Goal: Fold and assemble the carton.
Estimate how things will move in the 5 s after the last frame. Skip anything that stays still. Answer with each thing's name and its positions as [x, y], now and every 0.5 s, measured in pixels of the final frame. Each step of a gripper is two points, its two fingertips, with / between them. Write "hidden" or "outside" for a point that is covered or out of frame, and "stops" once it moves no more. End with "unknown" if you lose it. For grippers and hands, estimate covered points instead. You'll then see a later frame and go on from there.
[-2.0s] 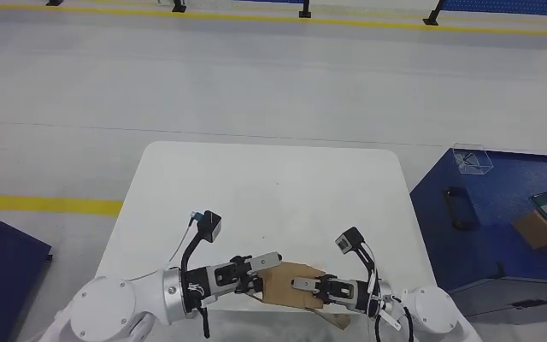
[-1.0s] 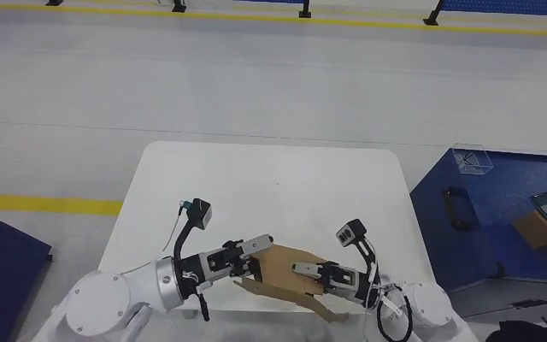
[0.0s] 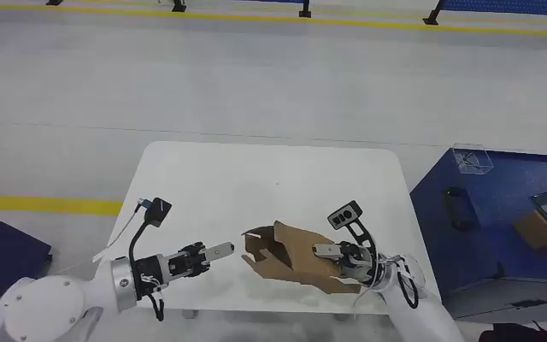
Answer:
brown cardboard carton: [298, 257] [300, 251] [301, 243] [302, 226] [290, 248] [288, 261] [287, 257] [300, 249] [301, 259] [299, 268] [294, 270]
robot's left gripper: [210, 255]/[232, 247] [223, 254]/[249, 244] [220, 248]/[244, 233] [215, 258]/[230, 245] [232, 269]/[258, 263] [238, 274]/[270, 268] [239, 267]/[269, 258] [205, 252]/[219, 234] [225, 263]/[247, 259] [235, 271]/[264, 270] [232, 261]/[260, 254]
robot's right gripper: [313, 249]/[313, 249] [310, 248]/[310, 248] [316, 233]/[315, 234] [319, 217]/[318, 218] [302, 241]/[301, 242] [294, 252]/[293, 252] [293, 252]/[293, 253] [326, 219]/[325, 219] [315, 242]/[315, 242] [312, 251]/[312, 252] [306, 256]/[305, 256]

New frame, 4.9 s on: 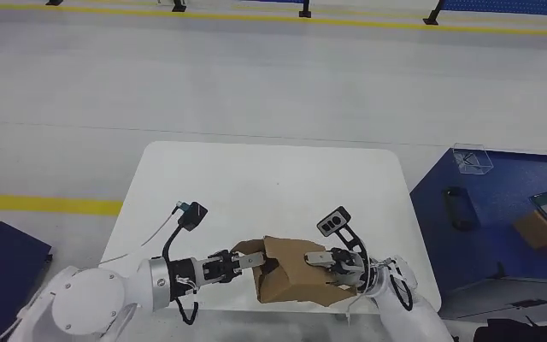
brown cardboard carton: [295, 271] [293, 268] [291, 264] [286, 252] [286, 259] [288, 259] [288, 259] [306, 255] [308, 271] [312, 277] [313, 277]
robot's left gripper: [235, 264]/[265, 257] [222, 260]/[241, 254] [228, 254]/[257, 253] [223, 241]/[254, 241] [232, 252]/[269, 254] [227, 245]/[263, 243] [233, 252]/[272, 253] [208, 232]/[229, 221] [214, 240]/[242, 239] [230, 251]/[262, 257] [242, 263]/[275, 276]
robot's right gripper: [305, 258]/[304, 258] [302, 255]/[302, 255] [298, 256]/[297, 256] [292, 249]/[291, 249] [291, 256]/[291, 256] [293, 255]/[293, 255] [293, 258]/[293, 258] [322, 231]/[322, 231] [313, 250]/[313, 251] stops

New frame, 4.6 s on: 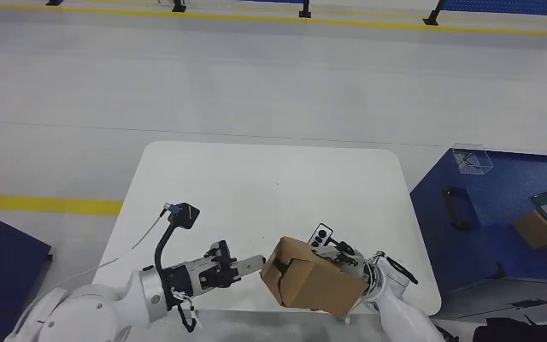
brown cardboard carton: [313, 277] [313, 277] [313, 277] [314, 277] [316, 278] [314, 277] [317, 256] [322, 242] [328, 247] [322, 248] [304, 245]
robot's left gripper: [233, 252]/[264, 261] [245, 264]/[279, 279] [250, 264]/[289, 276] [244, 253]/[279, 258] [250, 261]/[289, 267] [254, 260]/[294, 265] [236, 248]/[264, 251] stops
robot's right gripper: [313, 250]/[313, 251] [313, 250]/[313, 251] [313, 250]/[313, 251] [313, 250]/[313, 251] [313, 250]/[313, 251] [313, 250]/[313, 251] [313, 250]/[313, 251] [314, 204]/[314, 205] [331, 245]/[331, 245] [331, 259]/[331, 259] [326, 236]/[314, 236]

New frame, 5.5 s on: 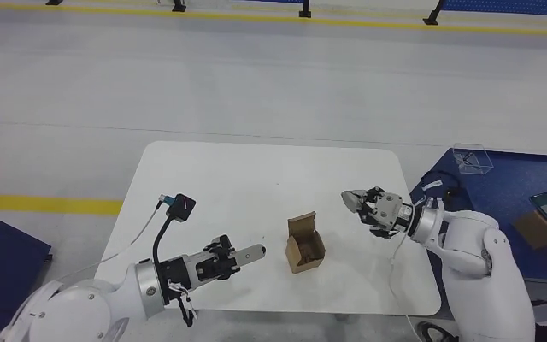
robot's left gripper: [236, 248]/[264, 251] [236, 248]/[264, 251] [238, 258]/[266, 255] [249, 256]/[293, 247] [250, 247]/[298, 242] [262, 248]/[309, 245] [280, 264]/[327, 253] [266, 259]/[309, 245] [252, 262]/[296, 249] [260, 259]/[303, 247] [262, 261]/[304, 248]
robot's right gripper: [340, 193]/[340, 193] [337, 194]/[336, 195] [358, 171]/[336, 213] [353, 201]/[369, 222] [348, 212]/[386, 221] [335, 229]/[375, 226] [329, 234]/[367, 231] [323, 238]/[358, 234] [315, 241]/[352, 237] [310, 245]/[347, 239] [306, 248]/[344, 241]

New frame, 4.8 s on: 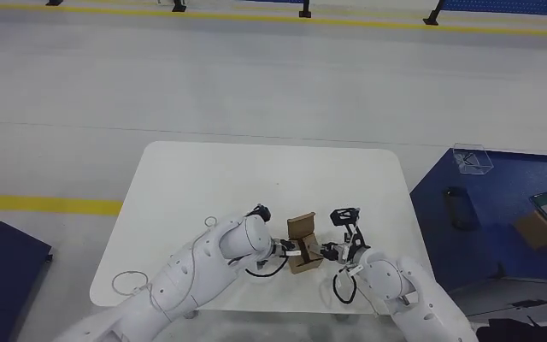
robot's left gripper: [259, 261]/[302, 248] [261, 251]/[303, 238] [223, 236]/[264, 219] [252, 232]/[293, 221] [260, 242]/[303, 237] [263, 250]/[307, 246] [266, 251]/[310, 248] stops
robot's right gripper: [307, 248]/[345, 241] [307, 244]/[344, 237] [328, 264]/[358, 247] [322, 272]/[355, 255] [321, 258]/[356, 246] [329, 247]/[365, 239] [329, 260]/[361, 246] [320, 255]/[355, 242] [320, 253]/[355, 240] [322, 249]/[359, 236] [318, 246]/[355, 234]

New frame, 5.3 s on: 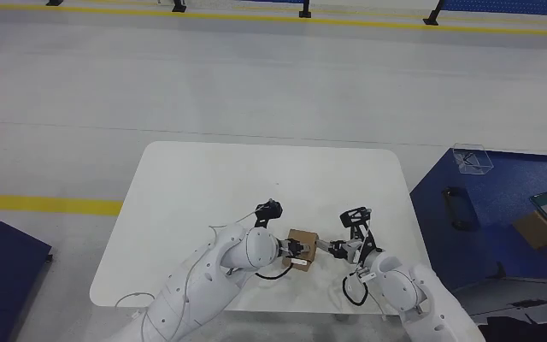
robot's left gripper: [267, 251]/[312, 247] [262, 252]/[305, 239] [256, 254]/[299, 242] [255, 254]/[299, 242] [255, 255]/[299, 243] [257, 256]/[300, 244] stops
robot's right gripper: [314, 244]/[351, 232] [317, 247]/[347, 245] [314, 241]/[346, 242] [315, 239]/[348, 240] [317, 239]/[348, 241] [307, 241]/[340, 241] [308, 239]/[341, 240] [306, 242]/[339, 242] [315, 236]/[347, 239] [309, 240]/[342, 241] [307, 239]/[340, 240]

